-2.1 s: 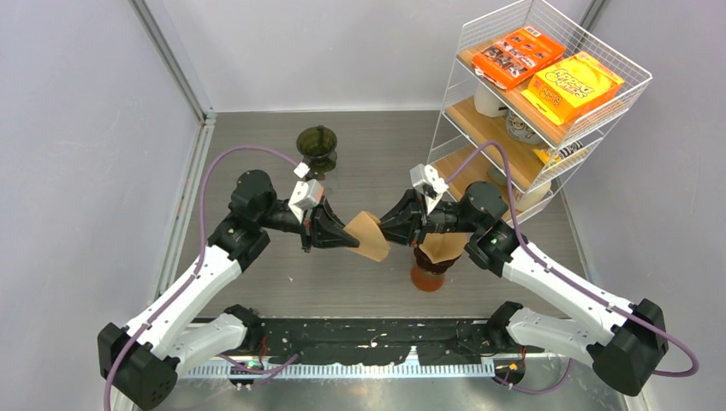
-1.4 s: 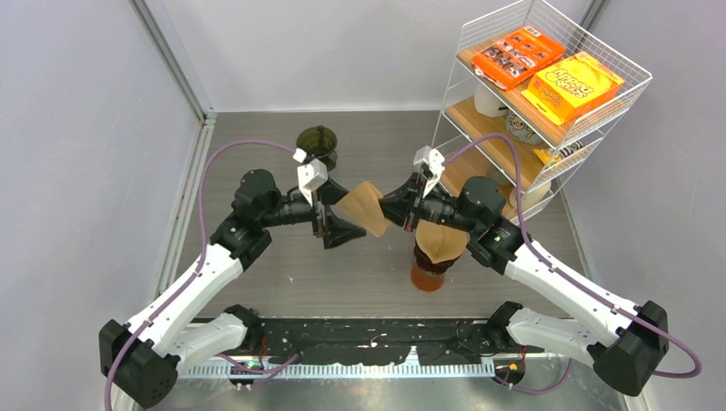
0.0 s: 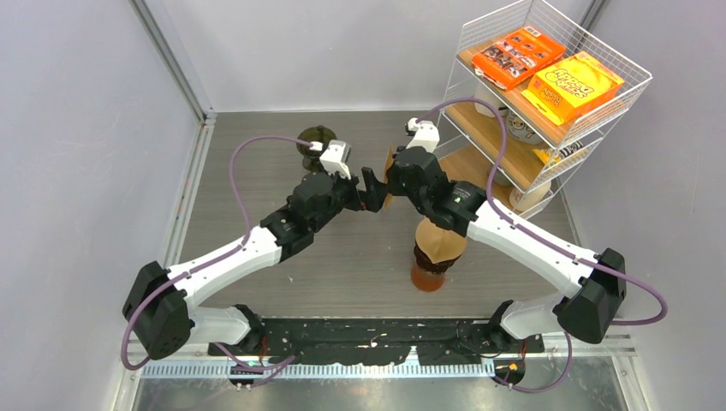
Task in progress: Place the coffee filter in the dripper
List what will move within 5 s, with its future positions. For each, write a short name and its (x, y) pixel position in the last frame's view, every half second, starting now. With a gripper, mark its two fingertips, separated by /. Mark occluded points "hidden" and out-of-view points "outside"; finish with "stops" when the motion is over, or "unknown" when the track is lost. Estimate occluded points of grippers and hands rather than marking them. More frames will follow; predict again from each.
brown paper coffee filter: (390, 178) (383, 182) (384, 184) (383, 187) (378, 189) (375, 192) (374, 197) (373, 202) (373, 202) (368, 197) (352, 178)
robot's left gripper: (359, 179)/(389, 185) (347, 173)/(380, 175) (350, 167)/(383, 169) (356, 167)/(382, 168) (371, 173)/(378, 174) (365, 181)/(366, 182) (360, 187)/(361, 187) (358, 194)/(364, 196) (350, 194)/(365, 198) (356, 197)/(356, 197) (336, 166)/(336, 166)
robot's right gripper: (389, 173)/(389, 173) (383, 177)/(383, 177) (383, 180)/(384, 180) (381, 181)/(382, 181) (381, 180)/(382, 180) (391, 178)/(392, 178) (391, 180)/(391, 180) (386, 188)/(387, 187) (389, 188)/(390, 188) (383, 189)/(392, 185) (387, 180)/(421, 166)

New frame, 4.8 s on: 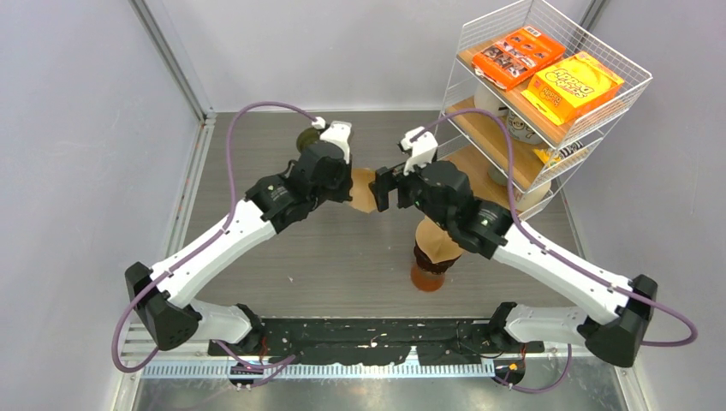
brown paper coffee filter: (361, 190) (337, 159) (322, 140) stops
robot's left gripper: (350, 181)/(350, 182) (307, 140)/(307, 140) (304, 145)/(304, 145) (304, 143)/(308, 143) (292, 139)/(314, 138) (274, 120)/(311, 118) (305, 124)/(322, 124) (318, 136)/(322, 137) (322, 143)/(325, 143) (324, 153)/(326, 154) (323, 155)/(325, 155)
robot's right gripper: (371, 184)/(404, 169) (402, 176)/(439, 167) (411, 182)/(448, 174) (417, 178)/(456, 173) stops

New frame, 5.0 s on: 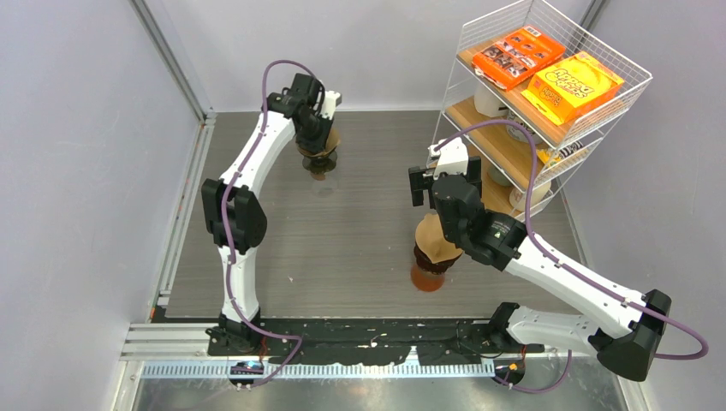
robot's left gripper: (323, 155)/(325, 155) (322, 157)/(323, 158) (321, 157)/(322, 158) (318, 153)/(325, 156) (317, 151)/(327, 156) (318, 150)/(328, 155) (320, 151)/(325, 154) (318, 147)/(324, 150) (311, 136)/(319, 140) (232, 136)/(275, 135) (209, 204)/(243, 185)
robot's right gripper: (421, 178)/(460, 171) (421, 178)/(460, 171) (421, 178)/(460, 171) (421, 178)/(460, 171) (421, 178)/(460, 171) (421, 178)/(460, 171) (421, 178)/(460, 171) (421, 178)/(460, 171) (422, 178)/(461, 171) (434, 176)/(474, 173) (453, 176)/(491, 180)

